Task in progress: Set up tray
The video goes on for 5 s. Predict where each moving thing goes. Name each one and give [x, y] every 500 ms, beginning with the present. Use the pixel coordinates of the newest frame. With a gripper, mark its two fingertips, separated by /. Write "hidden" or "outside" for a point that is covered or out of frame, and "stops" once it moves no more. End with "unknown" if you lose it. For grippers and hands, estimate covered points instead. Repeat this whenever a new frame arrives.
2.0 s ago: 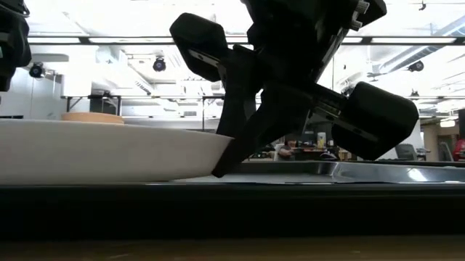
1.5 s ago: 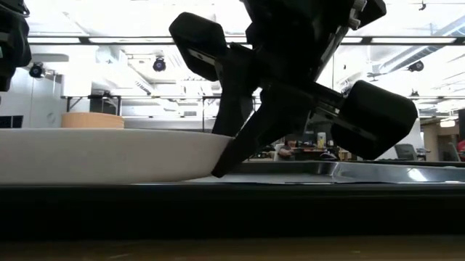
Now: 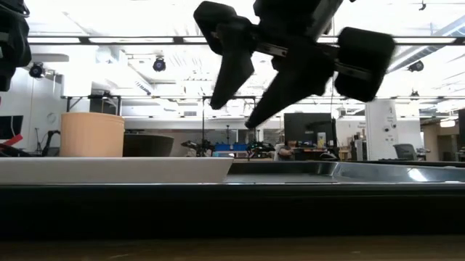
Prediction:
dark green bowl: [141, 148] [141, 148] [141, 148] [141, 148] [141, 148] [141, 148] [141, 148] [148, 136] [161, 125] [177, 118] [183, 100]
robot's right gripper: [246, 125]/[216, 111] [213, 112]/[196, 102] [194, 98]/[183, 88] [182, 105]/[174, 94] [164, 132]/[158, 123] [154, 143]/[148, 135] [154, 148]/[150, 141] [152, 144]/[152, 143] [166, 123]/[166, 123] [185, 117]/[185, 117] [193, 91]/[192, 91]

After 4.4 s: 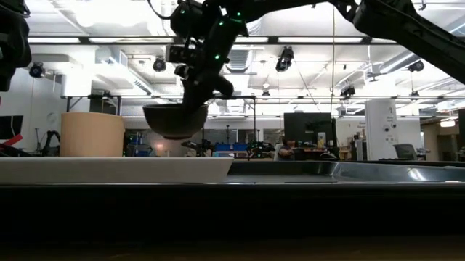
dark green bowl: [175, 120] [185, 108] [179, 75] [170, 56] [147, 55] [130, 89] [113, 115] [89, 116] [82, 115] stops
robot's right gripper: [183, 117]/[183, 117] [192, 100]/[192, 100] [189, 55]/[189, 55] [197, 39]/[197, 39] [187, 42]/[187, 42] [173, 71]/[173, 71] [159, 100]/[159, 100] [147, 102]/[147, 102] [147, 106]/[146, 106] [145, 105]/[145, 105] [150, 105]/[140, 104]

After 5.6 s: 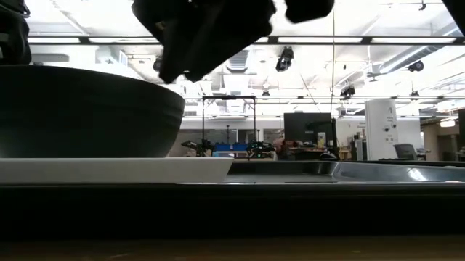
robot's right gripper: [192, 79]/[171, 82] [229, 93]/[215, 101] [226, 99]/[220, 106] [230, 96]/[228, 100] [252, 96]/[252, 97] [291, 66]/[291, 70] [370, 76]/[372, 88] [440, 86]/[445, 106] outside outside outside

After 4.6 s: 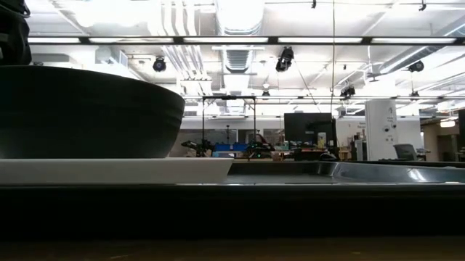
gray cloth napkin: hidden hidden hidden hidden hidden hidden [458, 165] [454, 150] [448, 125] [425, 64] [399, 76]

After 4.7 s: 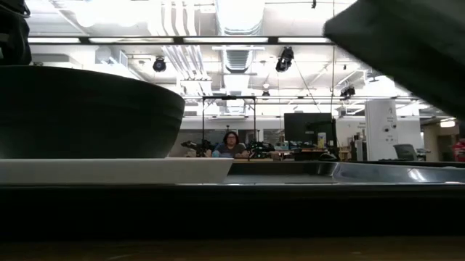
gray cloth napkin: [416, 48] [389, 94] [358, 133] [352, 164] [352, 166] [348, 167] [349, 169] [351, 170] stops
robot's right gripper: outside [419, 32]/[419, 32] [306, 74]/[306, 74] [298, 156]/[298, 156] [314, 153]/[314, 153] [315, 157]/[315, 157] [324, 178]/[325, 178] [323, 162]/[323, 162] [329, 168]/[331, 168] [321, 160]/[327, 157] [302, 131]/[306, 130]

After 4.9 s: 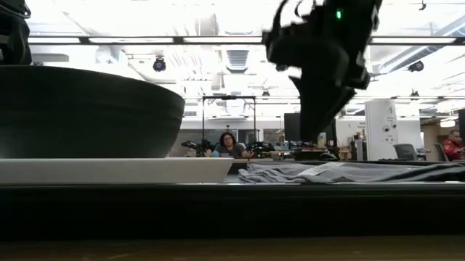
white plate: [91, 173] [91, 173] [92, 172] [96, 171] [100, 171] [102, 170] stops
dark green bowl: [78, 118] [78, 118] [81, 119] [86, 120] [92, 121] [96, 122] stops
gray cloth napkin: [350, 173] [350, 173] [348, 173] [343, 172] [338, 171] [331, 171] [324, 170] [324, 170] [324, 170] [322, 168] [319, 164]
black tray: [232, 199] [232, 199] [232, 198] [232, 196] [232, 195] [230, 193] [227, 190] stops
robot's right gripper: [307, 141]/[311, 140] [337, 96]/[337, 101] [360, 215]/[353, 207] [325, 168]/[320, 157] [345, 186]/[332, 160] [345, 197]/[338, 177] [328, 185]/[327, 184] [321, 190]/[318, 172] [313, 183]/[313, 179] [291, 158]/[291, 158] [293, 165]/[293, 159]

